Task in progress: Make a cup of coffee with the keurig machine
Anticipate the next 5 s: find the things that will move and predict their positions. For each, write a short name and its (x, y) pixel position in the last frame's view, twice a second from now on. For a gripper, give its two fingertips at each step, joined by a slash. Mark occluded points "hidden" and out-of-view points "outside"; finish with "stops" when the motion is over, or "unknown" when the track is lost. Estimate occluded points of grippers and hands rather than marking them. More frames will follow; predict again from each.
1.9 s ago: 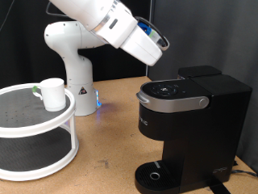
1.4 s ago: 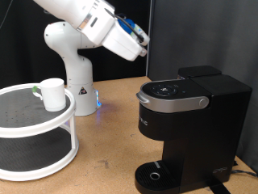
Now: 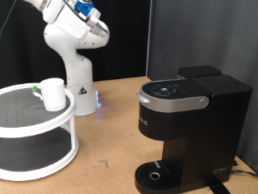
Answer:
robot gripper: (105, 36)/(106, 34) (94, 40)/(94, 37) (76, 32)/(77, 29) (58, 29)/(59, 27) (42, 33)/(43, 30) (32, 38)/(34, 35) (29, 53)/(32, 50) (27, 68)/(33, 64) (24, 81)/(37, 74) (27, 91)/(43, 80) (31, 94)/(44, 83)

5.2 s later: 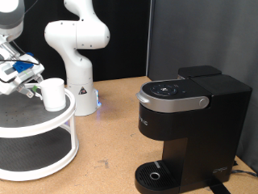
white mug with green-taped handle: (52, 95) (51, 94) (51, 91) (55, 89) (64, 88) (73, 88) (79, 90) (84, 93) (93, 97) (98, 105) (101, 117)
robot gripper: (32, 95)/(44, 84) (36, 92)/(41, 88) (37, 89)/(39, 86) (40, 86)/(43, 84) (47, 85)/(50, 82) (56, 85)/(59, 82) (61, 87)/(64, 84) (67, 88)/(70, 86) (76, 92)/(79, 89) (81, 101)/(84, 98) (85, 112)/(88, 109)

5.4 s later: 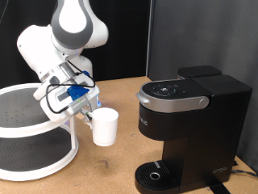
white mug with green-taped handle: (104, 127) (108, 130) (113, 139) (126, 146) (135, 154) (143, 158) (149, 161) stops
robot gripper: (87, 121)/(90, 118) (92, 126)/(95, 123) (97, 135)/(100, 131) (110, 141)/(113, 138) (119, 149)/(122, 146) (127, 154)/(130, 150) (134, 157)/(137, 154) (133, 162)/(139, 154) (125, 162)/(136, 146) (112, 152)/(124, 135) (110, 144)/(121, 127)

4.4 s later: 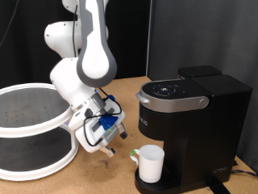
robot gripper: (112, 153)/(125, 136) (110, 148)/(121, 131) (110, 129)/(122, 114) (110, 117)/(123, 102) (121, 95)/(132, 80) (130, 69)/(139, 55) (135, 53)/(143, 42) (151, 47)/(150, 40) (163, 42)/(155, 35) (175, 36)/(160, 31) (171, 46)/(154, 40)

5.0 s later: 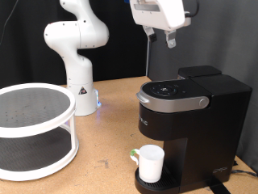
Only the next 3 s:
robot gripper: (171, 46)/(154, 40) (177, 47)/(158, 41) (176, 53)/(156, 48) (176, 64)/(156, 58) (174, 74)/(159, 70) (166, 83)/(161, 81) (164, 89)/(160, 87)

